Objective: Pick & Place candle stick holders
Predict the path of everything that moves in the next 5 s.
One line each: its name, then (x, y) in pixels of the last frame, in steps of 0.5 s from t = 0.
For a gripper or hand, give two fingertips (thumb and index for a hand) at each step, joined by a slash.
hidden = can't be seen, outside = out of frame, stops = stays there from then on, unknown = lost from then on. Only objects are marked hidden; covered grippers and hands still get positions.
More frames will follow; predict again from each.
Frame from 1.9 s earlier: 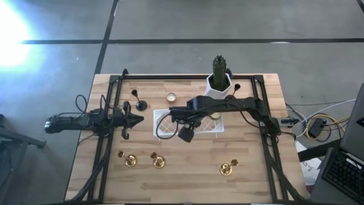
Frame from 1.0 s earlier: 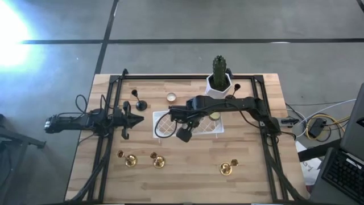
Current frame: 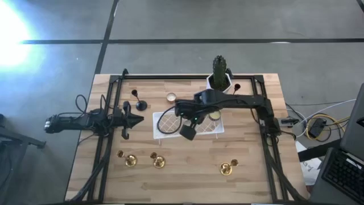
robot's right gripper: (187, 131)/(193, 119) (196, 144)/(200, 128) (216, 159)/(211, 140) (215, 149)/(217, 133) (212, 152)/(211, 136) (216, 143)/(216, 134) (217, 140)/(217, 132) (218, 138)/(218, 130) (219, 140)/(219, 132) (219, 142)/(219, 134) (219, 144)/(220, 136)

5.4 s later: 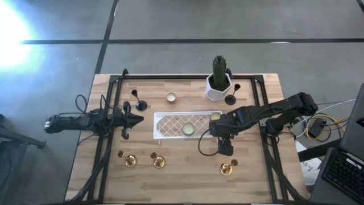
robot's right gripper: (219, 145)/(219, 137) (218, 143)/(219, 136) (222, 131)/(225, 123) (236, 120)/(236, 119) (250, 112)/(250, 112) (253, 113)/(253, 113) (260, 125)/(260, 125) (248, 146)/(248, 146) (233, 127)/(233, 127) (236, 115)/(236, 115) (233, 115)/(233, 115)

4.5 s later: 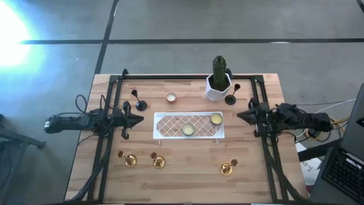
human hand: outside outside outside outside outside outside outside (131, 192)/(125, 197) (140, 194)/(135, 197) (152, 197)/(146, 199) (157, 200)/(151, 201)
robot's left gripper: (144, 118)/(144, 119) (144, 118)/(144, 119) (144, 118)/(144, 119) (133, 109)/(133, 110) (123, 105)/(123, 106) (136, 73)/(139, 78) (137, 44)/(149, 53) (157, 54)/(164, 63) (165, 73)/(167, 82) (170, 82)/(173, 91) (170, 85)/(173, 96)

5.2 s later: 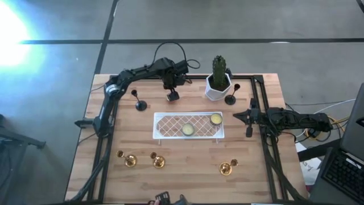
robot's left gripper: (171, 86)/(175, 96) (171, 89)/(175, 99) (172, 93)/(176, 102) (174, 92)/(178, 102) (173, 93)/(177, 103) (174, 94)/(177, 103) (175, 93)/(178, 103) (174, 94)/(177, 103) (172, 93)/(175, 102) (169, 81)/(172, 91) (160, 81)/(162, 91)

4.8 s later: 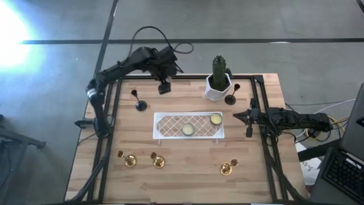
pink tealight candle: hidden hidden (162, 109) (160, 116) stops
robot's left gripper: (165, 76)/(168, 86) (160, 91)/(161, 102) (161, 108)/(162, 119) (161, 110)/(163, 121) (164, 112)/(165, 124) (162, 114)/(164, 125) (163, 112)/(165, 123) (163, 111)/(165, 124) (162, 109)/(165, 123) (157, 107)/(160, 122) (151, 103)/(154, 118)

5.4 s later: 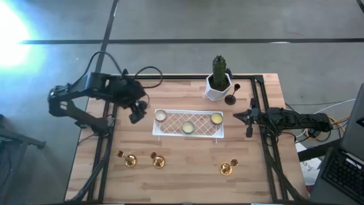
robot's left gripper: (138, 97)/(145, 111) (134, 110)/(141, 121) (134, 117)/(139, 129) (131, 126)/(133, 142) (126, 146)/(128, 162) (119, 160)/(121, 176) (117, 158)/(117, 175) (115, 160)/(120, 174) (121, 155)/(126, 169) (123, 155)/(128, 169) (123, 154)/(127, 164)

